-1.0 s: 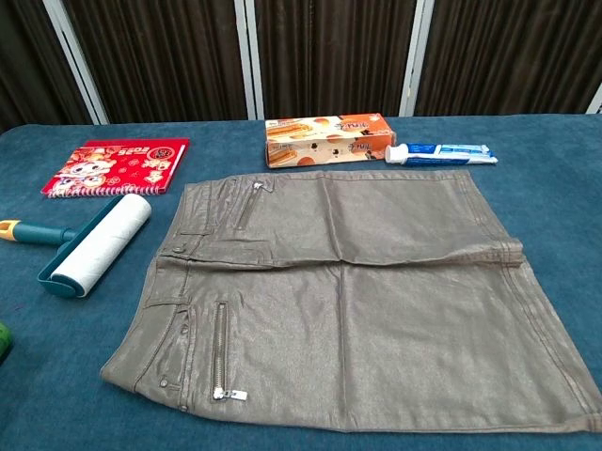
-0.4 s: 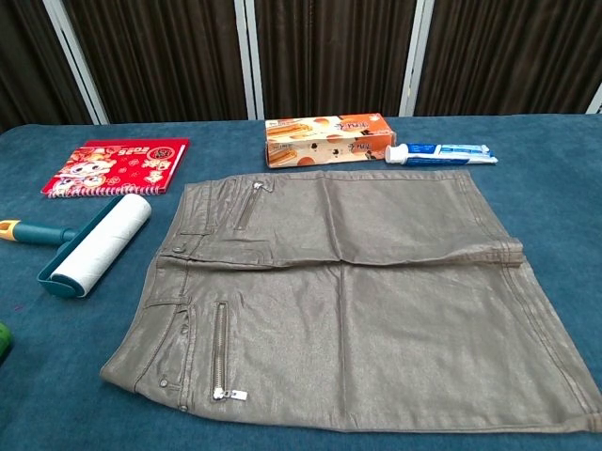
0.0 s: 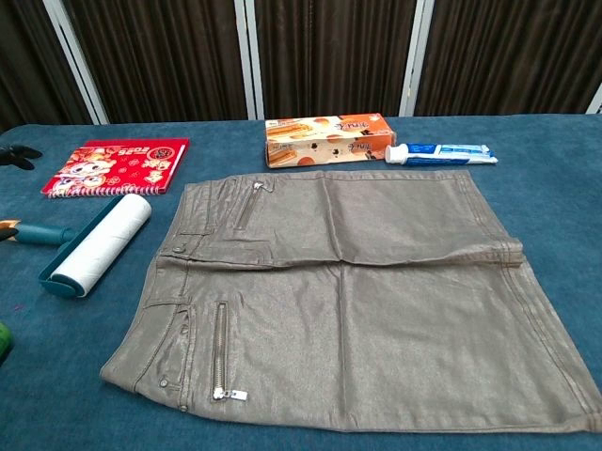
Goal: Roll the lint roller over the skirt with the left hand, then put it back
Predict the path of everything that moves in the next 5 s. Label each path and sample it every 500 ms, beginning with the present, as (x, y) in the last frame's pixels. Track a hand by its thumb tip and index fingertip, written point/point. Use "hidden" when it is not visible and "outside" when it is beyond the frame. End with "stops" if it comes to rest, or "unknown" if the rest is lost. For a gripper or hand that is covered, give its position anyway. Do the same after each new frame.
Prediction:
teal lint roller with white roll: (86, 242) (86, 242) (89, 241) (103, 218) (133, 200) (185, 184) (221, 197) (273, 207) (328, 225) (310, 221) (230, 205)
five-fingered robot hand: (18, 231)/(34, 168) (45, 251)/(68, 210) (57, 245)/(76, 221) (67, 229)/(78, 213) (94, 202)/(109, 190) (147, 175)/(163, 163) (187, 179)/(200, 170) (237, 185)/(254, 175) (292, 199)/(309, 190) (273, 199)/(291, 190) (194, 189)/(211, 179)

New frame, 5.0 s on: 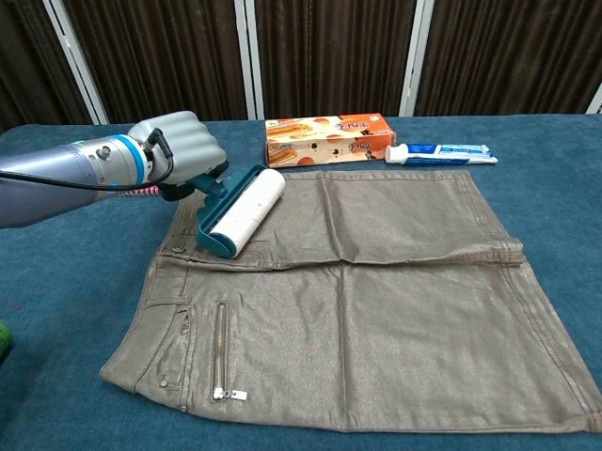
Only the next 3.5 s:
teal lint roller with white roll: (230, 205) (222, 203) (307, 227) (324, 237) (258, 219) (179, 209) (140, 214) (125, 216)
five-fingered robot hand: (194, 189)/(211, 179) (184, 190)/(203, 179) (266, 212)/(285, 204) (283, 220)/(304, 213) (219, 207)/(239, 200) (133, 206)/(163, 184) (76, 227)/(129, 169) outside

